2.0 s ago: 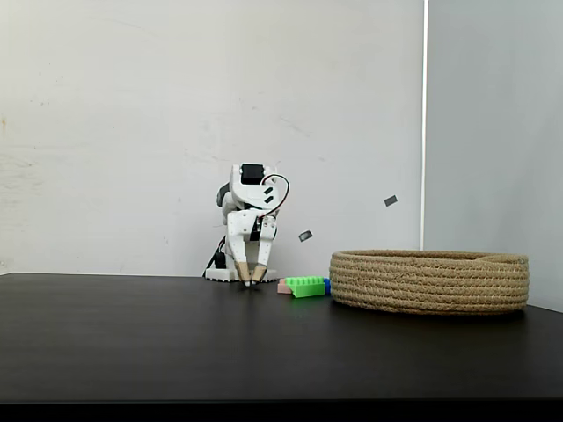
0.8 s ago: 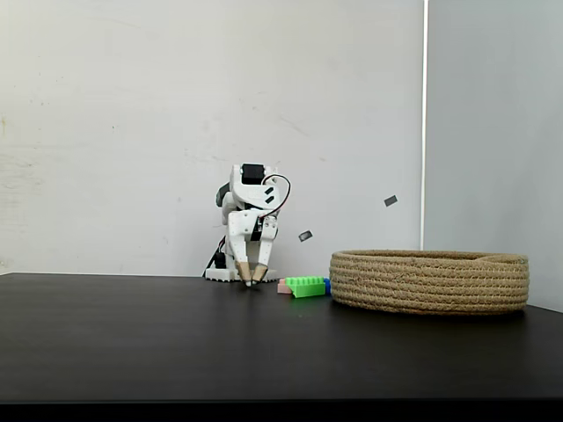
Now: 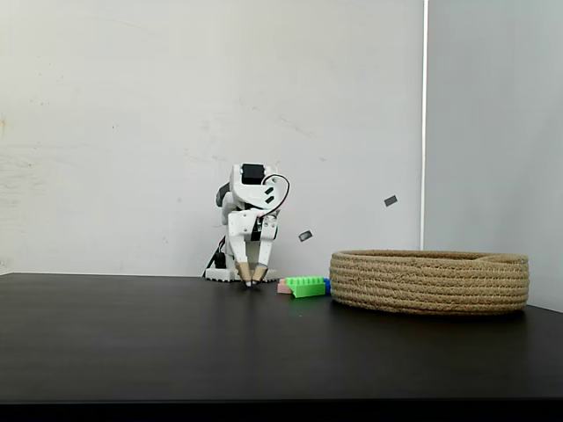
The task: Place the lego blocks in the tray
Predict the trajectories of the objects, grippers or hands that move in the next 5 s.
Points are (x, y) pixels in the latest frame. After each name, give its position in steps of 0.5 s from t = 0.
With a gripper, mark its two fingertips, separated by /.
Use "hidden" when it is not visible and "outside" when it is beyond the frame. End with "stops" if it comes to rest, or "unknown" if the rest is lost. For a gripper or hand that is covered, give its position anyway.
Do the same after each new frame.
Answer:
pink lego block: (289, 286) (289, 286) (289, 286) (289, 286) (289, 286) (289, 286) (289, 286) (286, 283) (280, 276) (341, 193) hidden
gripper: (249, 289)/(249, 289) (261, 273)/(268, 272) (277, 262)/(306, 256) (274, 273)/(308, 269) (273, 279)/(306, 277) (272, 285)/(304, 283) (272, 289)/(303, 287) (276, 297)/(302, 296) (277, 288)/(287, 287) (336, 206)/(347, 202) (372, 233)/(434, 212)

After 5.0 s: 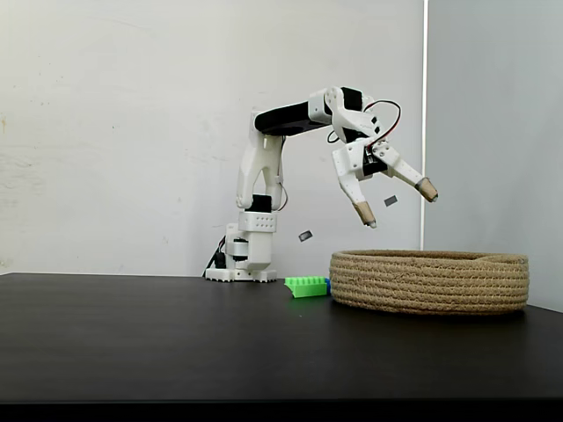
green lego block: (306, 287) (306, 287) (306, 287) (304, 286) (300, 286) (297, 286) (299, 244) (383, 203) hidden hidden hidden
gripper: (372, 233)/(434, 212) (288, 226)/(334, 214) (265, 256)/(297, 253) (272, 276)/(301, 273) (281, 286)/(311, 285) (285, 302)/(308, 302) (294, 270)/(303, 269) (374, 220)/(385, 215) (369, 228)/(426, 206) (321, 232)/(369, 228) (299, 264)/(342, 264)

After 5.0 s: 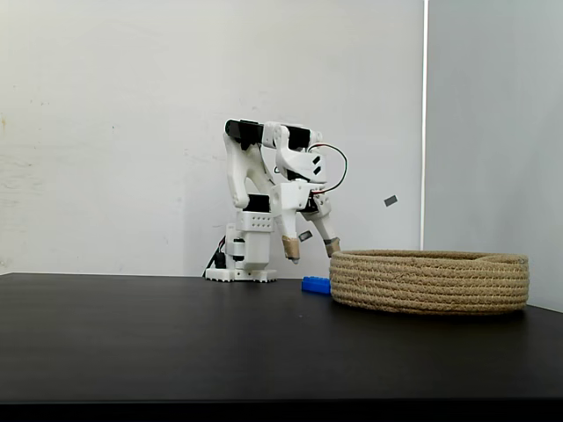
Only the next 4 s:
blue lego block: (318, 285) (318, 285) (315, 286) (337, 225) (385, 229) hidden hidden hidden hidden
gripper: (299, 264)/(342, 264) (306, 286)/(346, 285) (309, 295)/(320, 294) (331, 228)/(342, 226) (376, 242)/(388, 237) (367, 233)/(415, 218) (303, 209)/(303, 209) (258, 263)/(259, 263) (236, 284)/(236, 284)

